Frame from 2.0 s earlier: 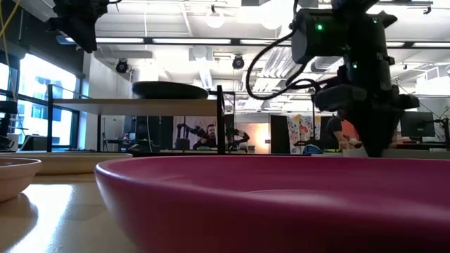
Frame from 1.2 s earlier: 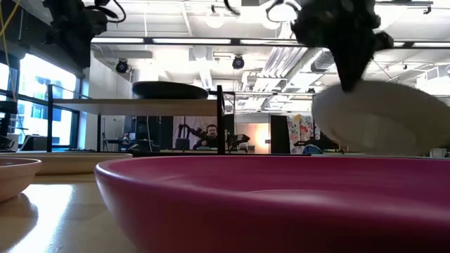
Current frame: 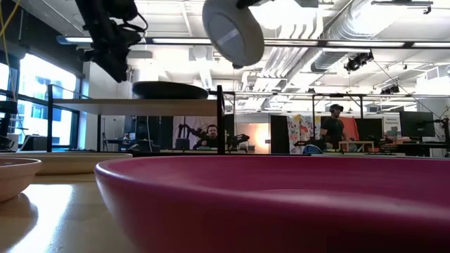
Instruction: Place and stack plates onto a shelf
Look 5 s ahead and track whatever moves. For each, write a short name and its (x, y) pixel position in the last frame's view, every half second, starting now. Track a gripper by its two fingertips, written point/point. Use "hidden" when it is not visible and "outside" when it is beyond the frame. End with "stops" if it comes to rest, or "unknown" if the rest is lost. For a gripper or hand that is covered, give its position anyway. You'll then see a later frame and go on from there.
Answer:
white plate: (233, 30) (224, 27) (223, 40) (218, 41) (208, 49) (193, 62) (180, 74) (177, 80) (174, 86) stops
dark green plate: (170, 91) (170, 91) (173, 91) (177, 91) (179, 91) (179, 91) (179, 91) (176, 92) stops
robot's left gripper: (121, 83)/(125, 81) (125, 93)/(129, 92) (130, 92)/(134, 91) (137, 95)/(141, 93) (138, 75)/(142, 73) (134, 54)/(138, 52) (133, 52)/(137, 50) (133, 52)/(137, 50) (133, 52)/(137, 50) (120, 60)/(124, 59) (117, 61)/(121, 58)
robot's right gripper: (237, 10)/(237, 10) (230, 15)/(230, 15) (229, 29)/(229, 29) (229, 32)/(229, 32) (214, 39)/(214, 39) (206, 60)/(206, 60) (202, 78)/(202, 78) (201, 78)/(201, 78) (203, 85)/(200, 82) (212, 78)/(210, 76) (256, 63)/(254, 64)

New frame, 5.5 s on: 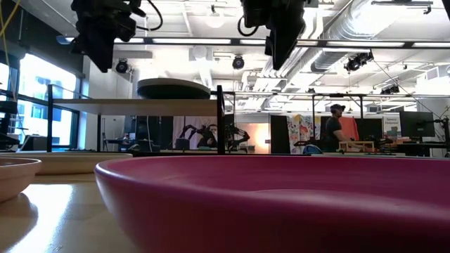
magenta plate: (309, 204) (309, 204) (309, 204) (309, 204) (309, 204) (308, 204) (300, 196) (293, 151) (277, 104) (241, 63) (235, 44)
robot's left gripper: (106, 72)/(109, 69) (119, 59)/(121, 54) (130, 44)/(132, 37) (133, 41)/(134, 35) (134, 43)/(135, 36) (134, 44)/(136, 38) (134, 44)/(136, 38) (135, 44)/(136, 38) (143, 57)/(146, 54) (139, 68)/(143, 67) (128, 73)/(133, 73)
robot's right gripper: (278, 64)/(277, 68) (291, 80)/(289, 86) (311, 93)/(309, 99) (337, 125)/(335, 131) (341, 143)/(339, 148) (342, 163)/(339, 168) (348, 179)/(347, 181) (324, 155)/(324, 155) (281, 96)/(281, 96) (255, 60)/(255, 60) (256, 43)/(256, 43)

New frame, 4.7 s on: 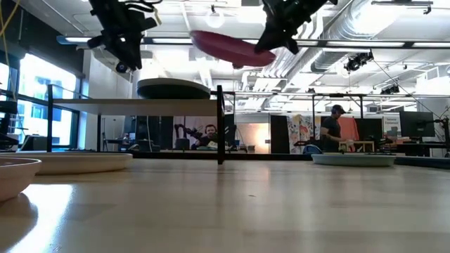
white plate: (174, 87) (174, 87) (176, 87) (179, 87) stops
dark green plate: (174, 93) (174, 93) (176, 93) (179, 93) stops
magenta plate: (233, 49) (237, 41) (239, 41) (239, 43) (229, 48) (207, 45) (198, 55) (193, 60) (191, 59) (191, 60) (187, 61)
robot's left gripper: (136, 70)/(140, 69) (123, 75)/(128, 75) (126, 93)/(131, 94) (139, 100)/(143, 101) (138, 95)/(143, 95) (136, 75)/(140, 73) (138, 65)/(143, 64) (154, 41)/(156, 40) (153, 42)/(157, 39) (161, 53)/(164, 49) (160, 53)/(161, 53)
robot's right gripper: (255, 52)/(255, 52) (259, 43)/(259, 43) (261, 44)/(261, 44) (261, 44)/(261, 44) (250, 51)/(250, 51) (230, 55)/(230, 55) (220, 70)/(220, 70) stops

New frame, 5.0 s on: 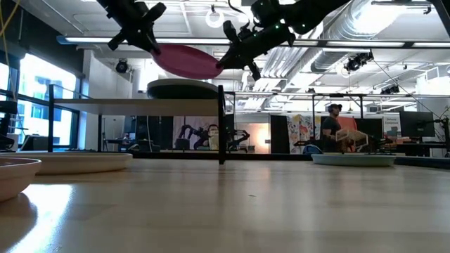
magenta plate: (187, 61) (187, 56) (186, 59) (185, 74) (184, 81) stops
robot's left gripper: (160, 53)/(161, 53) (162, 52)/(162, 52) (157, 57)/(158, 57) (159, 76)/(159, 76) (156, 82)/(156, 81) (154, 83)/(156, 82) (155, 82)/(160, 79) (150, 84)/(157, 80) (146, 87)/(153, 82) (144, 84)/(151, 80) (133, 67)/(139, 62)
robot's right gripper: (217, 68)/(217, 68) (214, 60)/(217, 65) (229, 31)/(232, 37) (233, 31)/(235, 37) (233, 35)/(236, 41) (233, 35)/(236, 41) (233, 35)/(236, 41) (234, 37)/(237, 42) (234, 38)/(237, 43) (234, 40)/(238, 46) (243, 56)/(245, 62)

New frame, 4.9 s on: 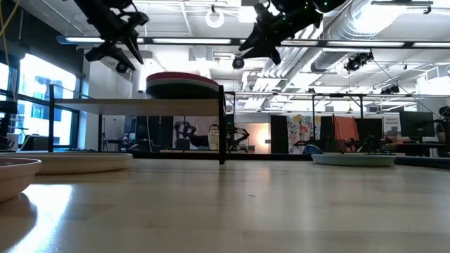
robot's left gripper: (136, 70)/(142, 65) (126, 58)/(132, 52) (125, 50)/(130, 42) (120, 41)/(123, 32) (114, 35)/(115, 25) (108, 29)/(109, 18) stops
robot's right gripper: (239, 51)/(242, 57) (282, 78)/(284, 84) (319, 61)/(318, 70) (362, 40)/(355, 52) (422, 61)/(398, 72) outside/(425, 117) outside outside outside outside (407, 120)/(407, 120)

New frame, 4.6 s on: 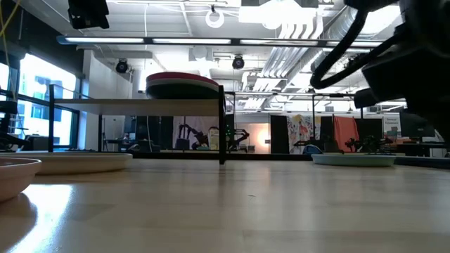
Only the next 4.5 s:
peach plate: hidden hidden (291, 94) (234, 63) (225, 57) (222, 57) (219, 56) (204, 57) (174, 56) (153, 55)
robot's left gripper: (107, 28)/(106, 17) (107, 28)/(106, 17) (124, 42)/(125, 32) (163, 45)/(167, 36) (175, 51)/(180, 43) (184, 53)/(186, 50) (184, 52)/(184, 51) (174, 54)/(175, 53) (146, 51)/(148, 50) (124, 48)/(126, 47)
robot's right gripper: outside (384, 106)/(384, 106) (306, 62)/(306, 62) (274, 52)/(274, 52) (270, 49)/(270, 49) (267, 47)/(267, 47) (267, 45)/(267, 45) (255, 34)/(265, 46) (249, 30)/(258, 42) (253, 49)/(260, 57)

